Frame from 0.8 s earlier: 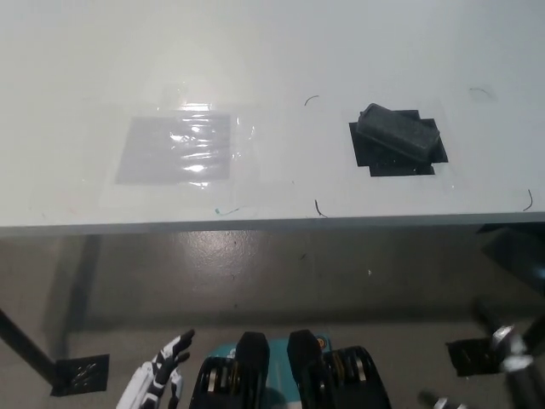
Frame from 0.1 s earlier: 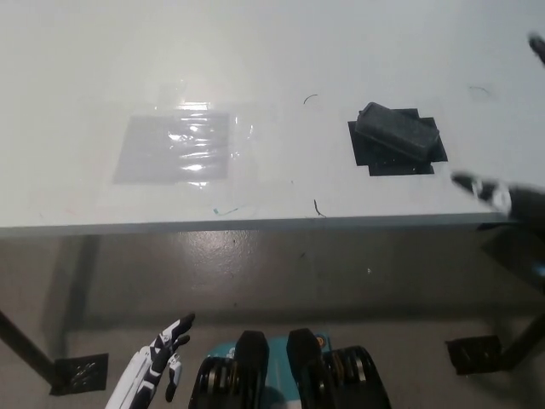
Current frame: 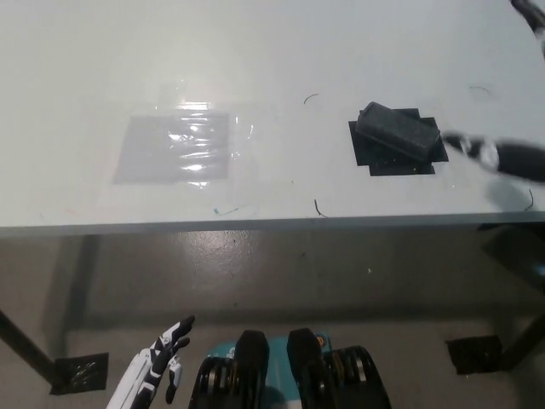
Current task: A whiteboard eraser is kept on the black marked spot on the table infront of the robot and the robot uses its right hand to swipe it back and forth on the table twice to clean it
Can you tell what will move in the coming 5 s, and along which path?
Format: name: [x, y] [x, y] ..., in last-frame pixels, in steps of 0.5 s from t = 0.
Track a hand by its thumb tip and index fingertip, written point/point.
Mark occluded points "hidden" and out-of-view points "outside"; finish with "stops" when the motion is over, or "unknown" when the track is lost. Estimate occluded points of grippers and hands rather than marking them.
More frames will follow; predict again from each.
dark whiteboard eraser: [399, 133] [399, 133] [399, 133] [399, 133] [398, 133] [400, 124] [402, 122] [342, 131] [263, 150] [276, 148] [442, 126]
left robot hand: [169, 402]/[192, 318] [169, 402]/[193, 320] [170, 402]/[194, 320] [174, 402]/[198, 318] [176, 401]/[202, 316] [177, 394]/[203, 307] [176, 389]/[203, 302] [175, 388]/[202, 300] [173, 400]/[200, 316] [173, 407]/[197, 330] [174, 407]/[196, 336]
right robot hand: [444, 137]/[513, 0] [377, 56]/[409, 0] [396, 124]/[399, 55] [392, 148]/[399, 85] [388, 170]/[402, 111] [398, 154]/[419, 101] [400, 150]/[424, 95] [340, 158]/[360, 110] [266, 175]/[279, 129] [280, 173]/[291, 129] [443, 150]/[455, 107]

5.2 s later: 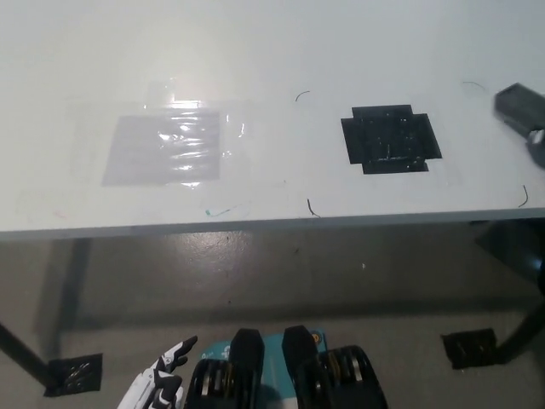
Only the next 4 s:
dark whiteboard eraser: [532, 116] [516, 125] [430, 127] [425, 127] [391, 128] [388, 130] [401, 132] stops
left robot hand: [175, 407]/[196, 338] [175, 407]/[196, 342] [181, 407]/[200, 350] [176, 407]/[197, 349] stops
right robot hand: [531, 140]/[543, 95] [515, 151]/[537, 104] [427, 157]/[445, 109] [423, 157]/[442, 109] [392, 160]/[409, 109] [376, 137]/[396, 82] [359, 80]/[393, 23] [375, 124]/[421, 55] [400, 295]/[467, 340]

